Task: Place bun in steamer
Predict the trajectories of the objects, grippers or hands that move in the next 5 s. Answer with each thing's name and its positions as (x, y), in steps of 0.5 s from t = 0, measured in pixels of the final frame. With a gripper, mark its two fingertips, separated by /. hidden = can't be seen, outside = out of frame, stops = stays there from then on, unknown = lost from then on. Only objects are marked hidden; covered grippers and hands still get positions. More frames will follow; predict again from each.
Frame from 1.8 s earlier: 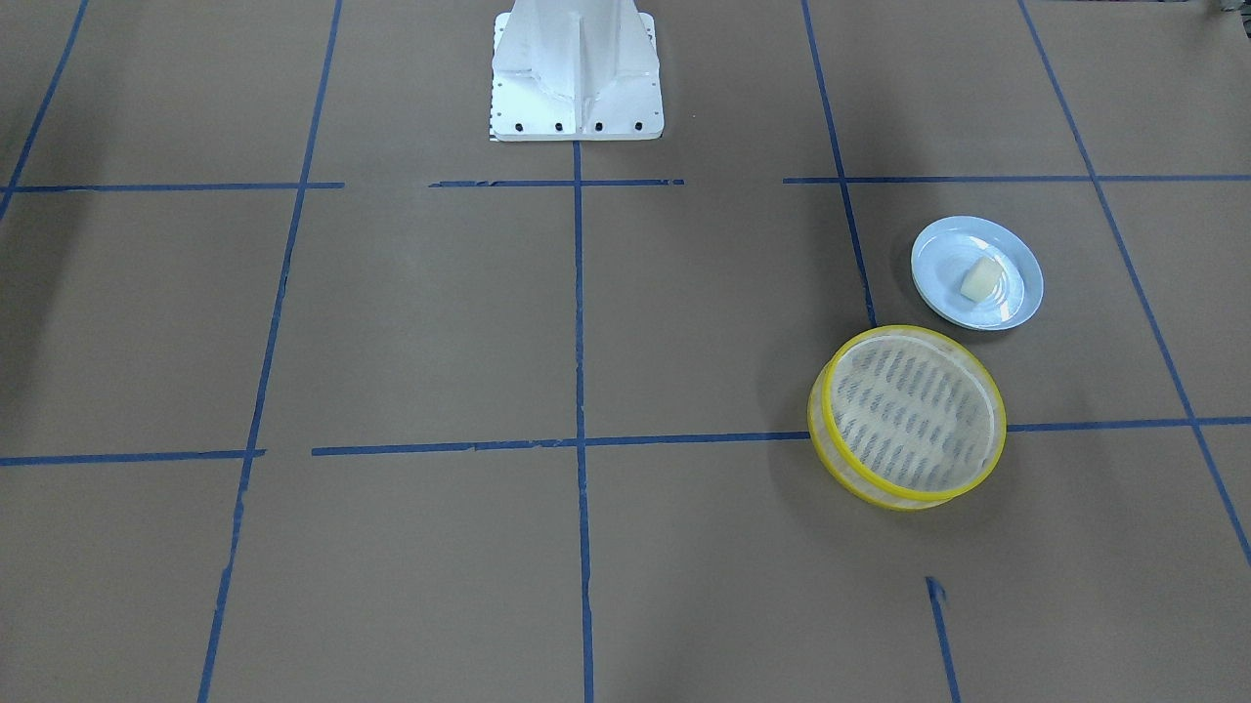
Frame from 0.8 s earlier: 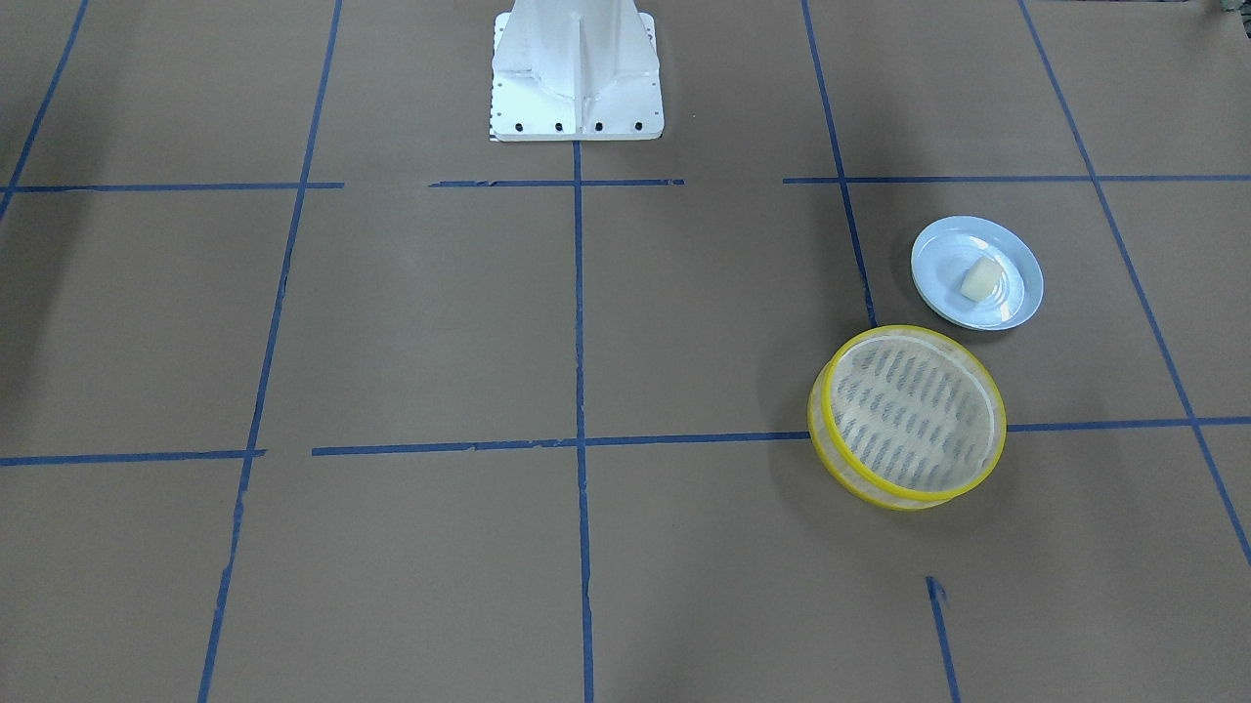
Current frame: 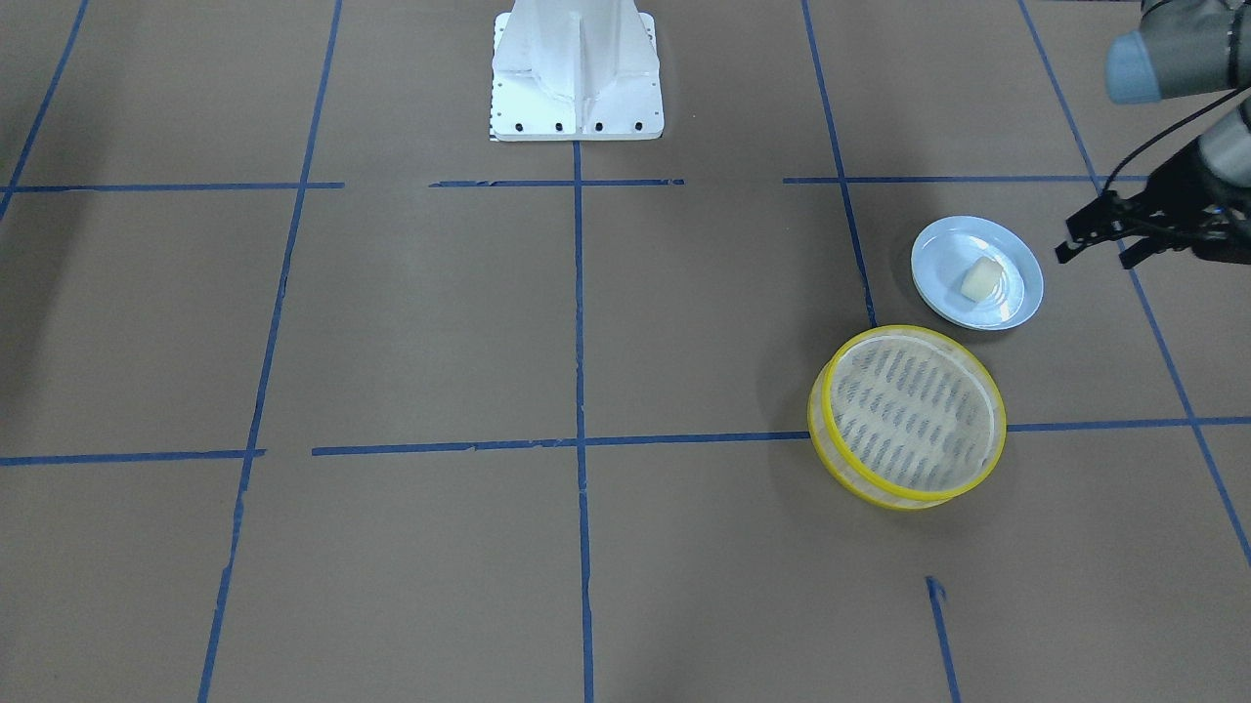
robot's left gripper: (1127, 264)/(1066, 258) (1006, 277)/(945, 264) (997, 282)/(933, 266) (1011, 281)/(946, 264) (1016, 288)/(953, 271) (1008, 289)/(958, 275) (1005, 289)/(961, 277) (1002, 290)/(963, 278) (996, 289)/(965, 280) (988, 284)/(963, 276) (1025, 281)/(1001, 275)

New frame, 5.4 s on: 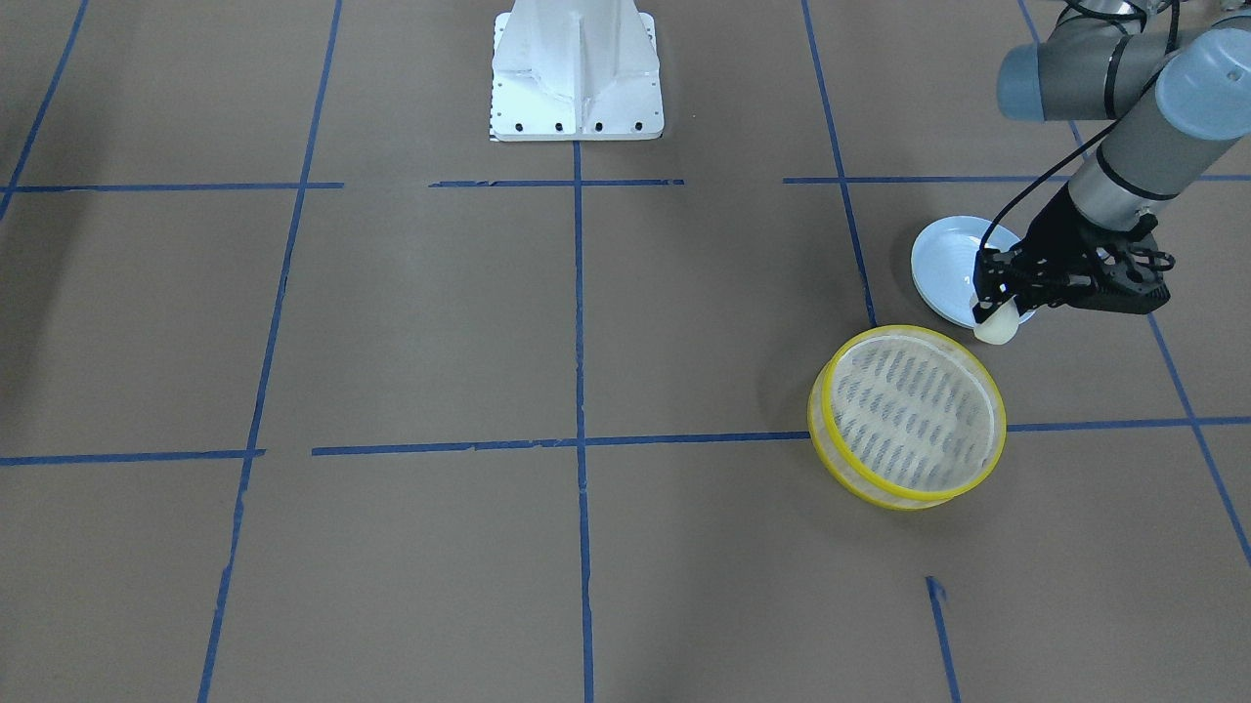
white bun: (997, 322) (955, 353) (914, 383) (907, 387) (900, 391) stops
robot's left gripper: (1003, 320)/(980, 318) (958, 367)/(935, 370) (918, 380)/(896, 385) (916, 392)/(893, 398) (912, 394)/(886, 400) (911, 389)/(878, 397) (938, 381)/(872, 393) (1095, 342)/(1021, 340) outside/(1230, 251) outside outside

